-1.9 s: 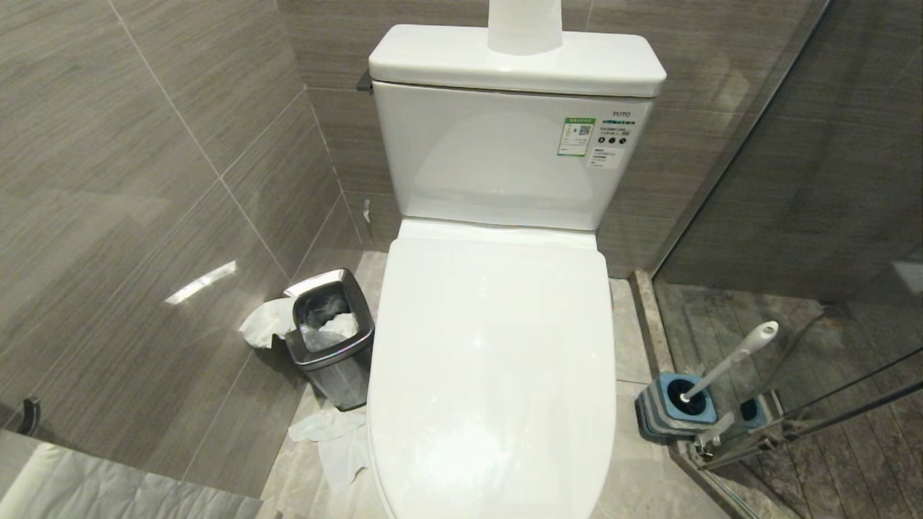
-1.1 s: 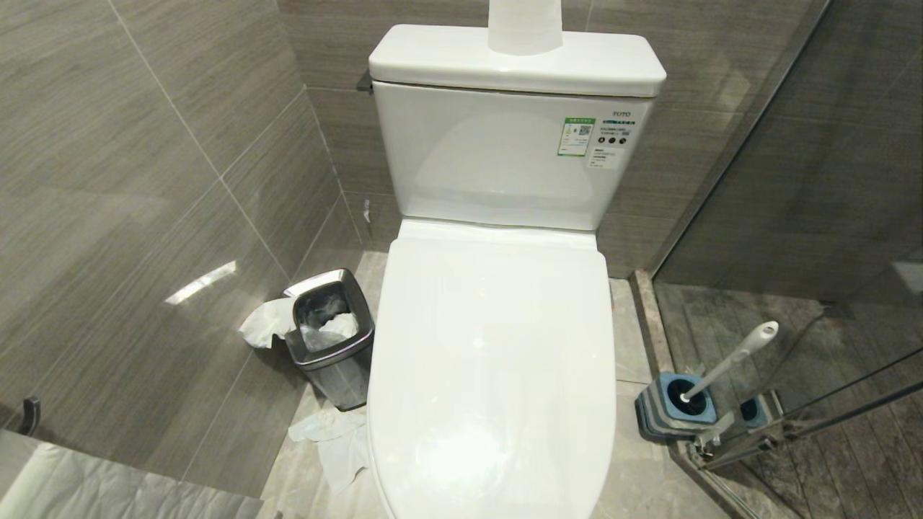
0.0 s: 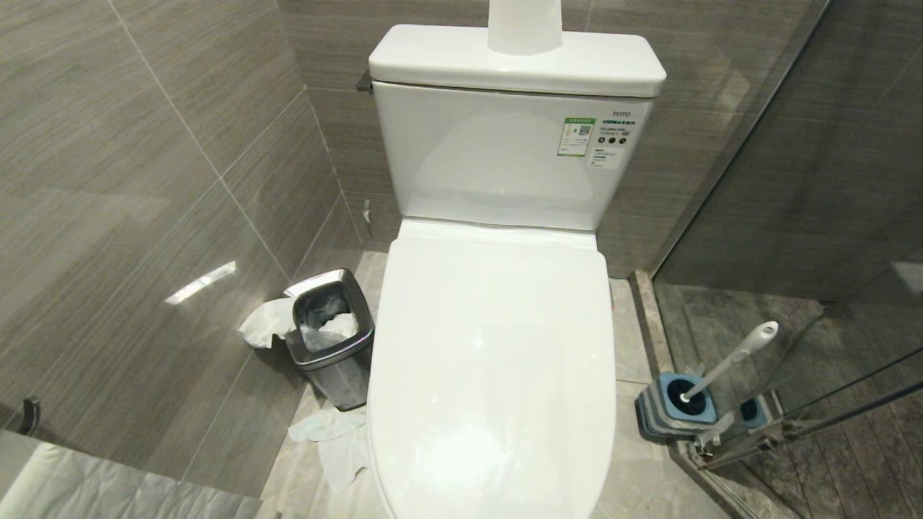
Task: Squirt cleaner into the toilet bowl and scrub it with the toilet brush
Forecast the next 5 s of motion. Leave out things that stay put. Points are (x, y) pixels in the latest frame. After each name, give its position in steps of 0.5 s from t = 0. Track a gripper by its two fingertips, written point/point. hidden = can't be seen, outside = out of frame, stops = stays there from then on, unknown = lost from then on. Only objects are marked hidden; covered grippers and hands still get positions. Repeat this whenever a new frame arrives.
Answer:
robot's left gripper: outside outside outside outside outside outside (59, 301)/(61, 302) (164, 295)/(167, 295) (233, 273)/(235, 274) (263, 283)/(265, 284) (286, 297)/(288, 298)

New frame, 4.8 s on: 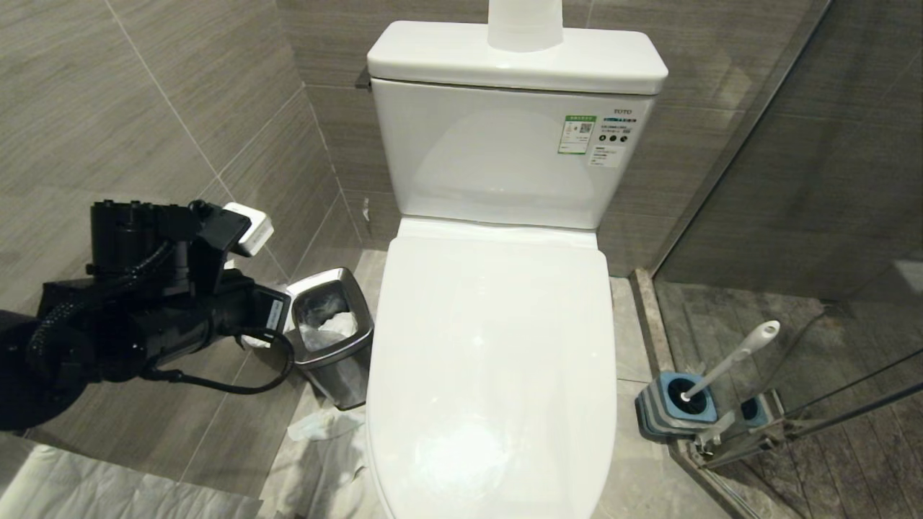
robot's left gripper: (278, 289)/(280, 290) (293, 315)/(295, 315) (318, 354)/(319, 354) (326, 370)/(327, 370) (325, 385)/(326, 384) (333, 394)/(334, 393) (328, 398)/(329, 398) (330, 418)/(330, 417) (332, 435)/(332, 434) (330, 439)/(336, 430) (340, 442)/(346, 435)

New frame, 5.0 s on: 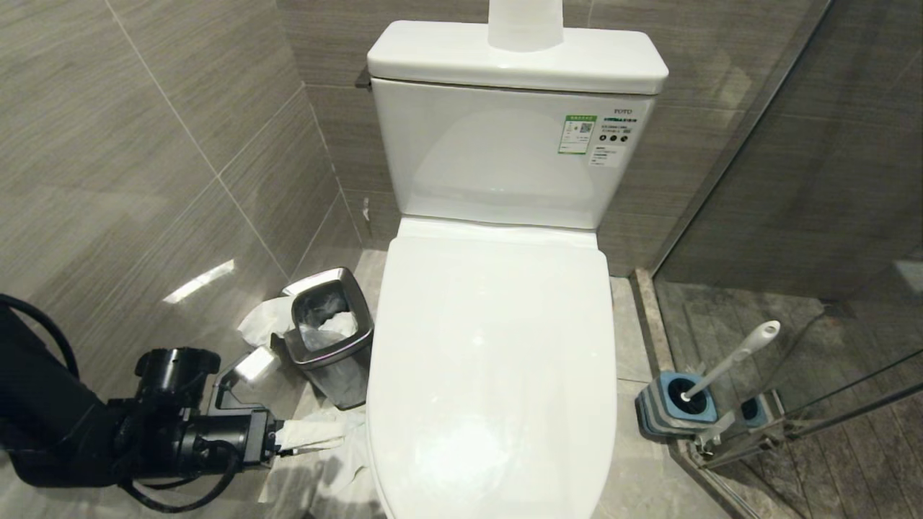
robot's left gripper: (340, 442)/(346, 435) (349, 442)/(363, 439) (360, 449)/(375, 448) (370, 454)/(387, 455) (377, 447)/(396, 452) (386, 454)/(409, 468) (398, 466)/(421, 478) (409, 444)/(427, 442) (414, 412)/(426, 394) (404, 423)/(413, 403) (412, 399)/(416, 377)

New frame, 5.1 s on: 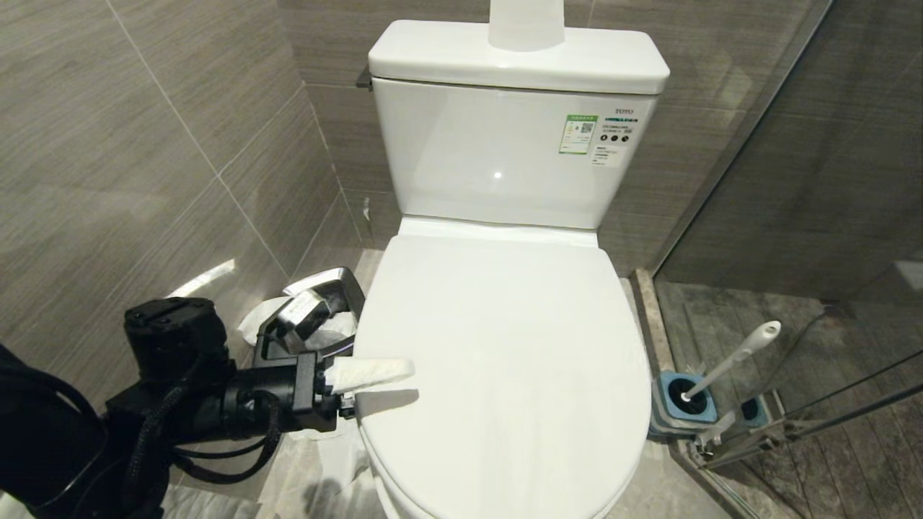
white toilet lid: (503, 373) (506, 360) (507, 340) (508, 319) (509, 297) (511, 276) (514, 252) (515, 229) (515, 198) (519, 160) (520, 129)
white toilet seat: (502, 386) (505, 376) (507, 357) (508, 335) (509, 315) (511, 293) (514, 268) (515, 244) (515, 211) (517, 175) (519, 140)
robot's left gripper: (413, 393)/(415, 369) (414, 364)/(403, 326) (424, 360)/(412, 324) (425, 334)/(408, 297) (421, 318)/(398, 282) (420, 293)/(393, 254) (421, 271)/(391, 229) (422, 252)/(390, 208) (419, 218)/(386, 172) (413, 172)/(382, 124) (403, 139)/(381, 102)

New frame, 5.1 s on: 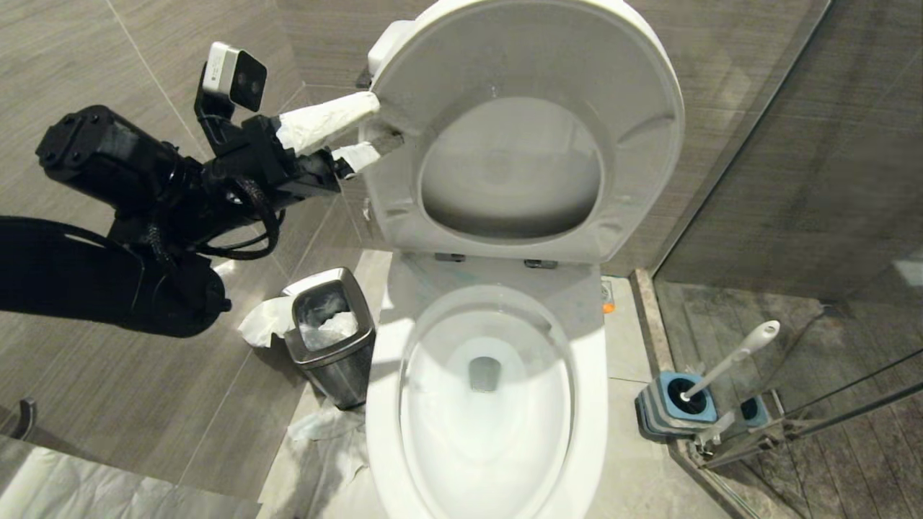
white toilet lid: (521, 125) (521, 112) (521, 105) (519, 98) stops
white toilet seat: (519, 136) (521, 122) (521, 115) (519, 106) (515, 101) stops
robot's left gripper: (400, 134)/(378, 98) (394, 114)/(376, 84) (413, 119)/(404, 104) (418, 121)/(426, 115) (415, 113)/(439, 100) (421, 114)/(454, 102) (421, 115)/(458, 104) (420, 115)/(461, 110) (422, 118)/(465, 110) (415, 99)/(459, 87) (404, 85)/(449, 69)

